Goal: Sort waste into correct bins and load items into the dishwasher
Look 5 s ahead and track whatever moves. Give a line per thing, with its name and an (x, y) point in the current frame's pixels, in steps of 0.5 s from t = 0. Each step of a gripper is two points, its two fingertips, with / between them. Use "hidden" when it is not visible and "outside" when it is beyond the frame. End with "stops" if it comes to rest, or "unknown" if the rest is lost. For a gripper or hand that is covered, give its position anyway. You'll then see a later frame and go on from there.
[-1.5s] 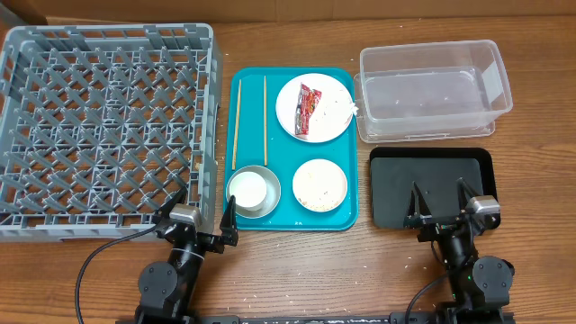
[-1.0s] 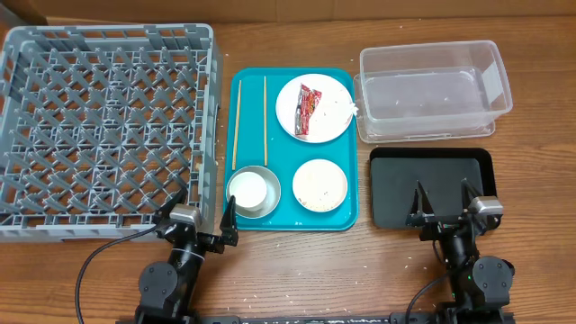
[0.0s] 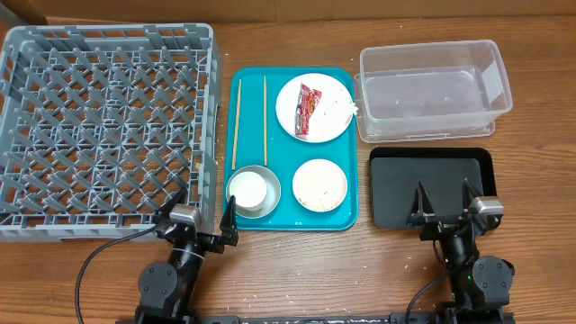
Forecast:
red snack wrapper: (307, 108) (307, 108) (307, 108) (307, 108) (307, 108) (307, 108) (307, 108) hidden hidden hidden (400, 95)
robot's left gripper: (186, 189)/(232, 197) (185, 189)/(231, 196) (182, 189)/(228, 195) (176, 178)/(228, 193) (200, 154)/(248, 162) (195, 162)/(244, 168) (159, 181)/(217, 191) stops
robot's right gripper: (417, 182)/(463, 180) (417, 182)/(463, 180) (415, 183)/(460, 180) (411, 175)/(453, 165) (377, 103)/(414, 108) (299, 164)/(334, 158) (293, 104)/(322, 98) (291, 118)/(311, 115) (314, 79)/(314, 79) (374, 90)/(398, 93) (292, 95)/(323, 87)

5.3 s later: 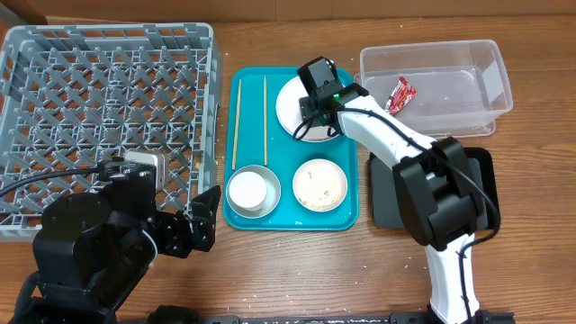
small pinkish-white bowl: (320, 184) (320, 184) (320, 184) (320, 184) (320, 184) (324, 184) (343, 168) (366, 159) (387, 163) (408, 166) (419, 167)
portion of white rice: (320, 188) (320, 188) (320, 188) (320, 188) (320, 188) (324, 188) (343, 172) (368, 168) (390, 178) (412, 189) (421, 193)
robot's right gripper: (313, 111)/(340, 105) (328, 99)/(328, 99) (370, 75)/(396, 77) (311, 135)/(340, 130) (291, 178)/(308, 175) (301, 188)/(303, 188) (305, 162)/(306, 162) (379, 146)/(379, 146) (418, 157)/(418, 157) (417, 160)/(417, 160) (421, 157)/(421, 157)

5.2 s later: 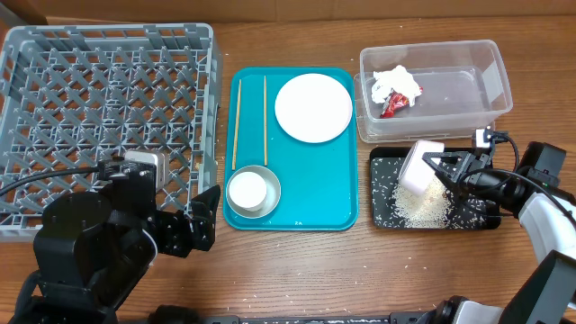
small pinkish-white bowl: (420, 167) (341, 168) (317, 184) stops
white cup: (248, 190) (248, 190) (248, 190) (248, 190) (248, 190) (252, 188) (277, 180) (302, 172) (318, 165) (319, 162) hidden
robot's left gripper: (158, 183)/(216, 191) (158, 183)/(216, 191) (158, 183)/(216, 191) (161, 183)/(218, 192) (184, 195)/(218, 190) (155, 183)/(210, 170) (156, 186)/(211, 174) (273, 135)/(296, 150) (317, 168)/(313, 195) (241, 149)/(258, 151) (91, 219)/(113, 197)
robot's right gripper: (422, 157)/(422, 157) (327, 174)/(327, 173) (304, 197)/(323, 188) (352, 137)/(399, 135) (352, 148)/(385, 147) (262, 189)/(283, 181) (286, 185)/(286, 185) (346, 146)/(347, 146) (336, 155)/(336, 155) (348, 166)/(360, 138) (348, 167)/(368, 155)

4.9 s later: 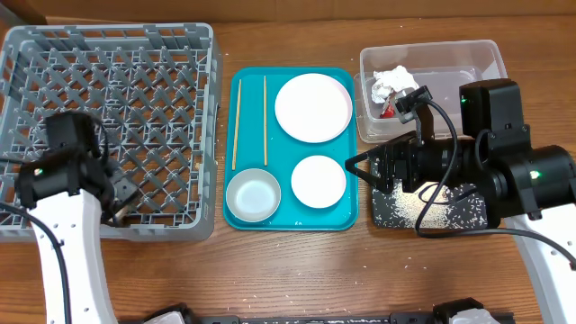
robot's left gripper: (96, 219)/(119, 199) (95, 217)/(131, 180) (126, 186)/(188, 191) (114, 208)/(180, 211) (113, 208)/(179, 211) (113, 208)/(179, 211) (113, 208)/(179, 211) (113, 208)/(179, 211) (116, 204)/(181, 206) (189, 144)/(232, 143) (250, 134)/(276, 132)
robot's right gripper: (348, 167)/(368, 155) (348, 170)/(368, 158) (288, 168)/(330, 150) (272, 172)/(311, 156) (337, 159)/(381, 147) (434, 150)/(494, 142) (433, 181)/(485, 182) (427, 181)/(477, 181) stops

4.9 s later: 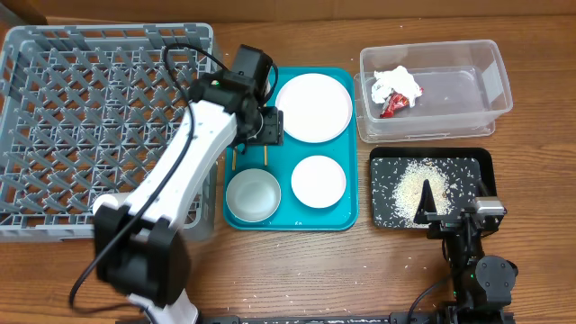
wooden chopstick: (265, 121) (265, 121) hidden (183, 99) (193, 117) hidden hidden hidden hidden hidden hidden
wooden chopstick: (237, 124) (237, 124) (237, 124) (237, 124) (237, 124) (237, 124) (237, 124) (234, 120) (227, 108) (225, 115) (223, 121)
robot's left gripper: (246, 136)/(276, 135) (261, 150)/(272, 148) (254, 133)/(254, 133) (182, 117)/(183, 117) (195, 140)/(195, 140) (205, 115)/(230, 115) (238, 122)/(253, 122) (247, 140)/(248, 140) (227, 114)/(227, 114) (188, 134)/(200, 133) (223, 122)/(224, 122)

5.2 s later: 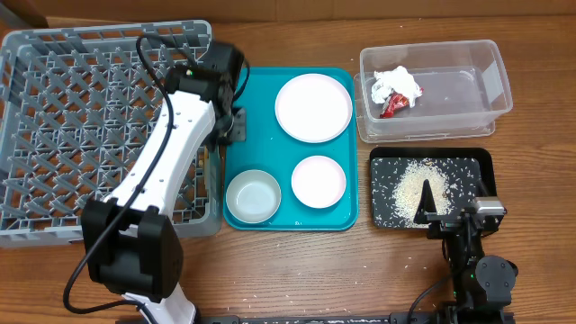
small pinkish-white bowl: (319, 181) (319, 181) (319, 181) (319, 181) (319, 181) (319, 181) (282, 158) (190, 112) (147, 91) (162, 103) (177, 122)
robot's left gripper: (222, 139)/(222, 139) (213, 163)/(213, 163) (206, 171)/(206, 171) (248, 151)/(265, 150) (280, 161)/(295, 162) (292, 169)/(304, 171) (283, 168)/(283, 169) (139, 104)/(139, 104) (137, 92)/(137, 92) (155, 92)/(157, 93) (167, 120)/(191, 127)

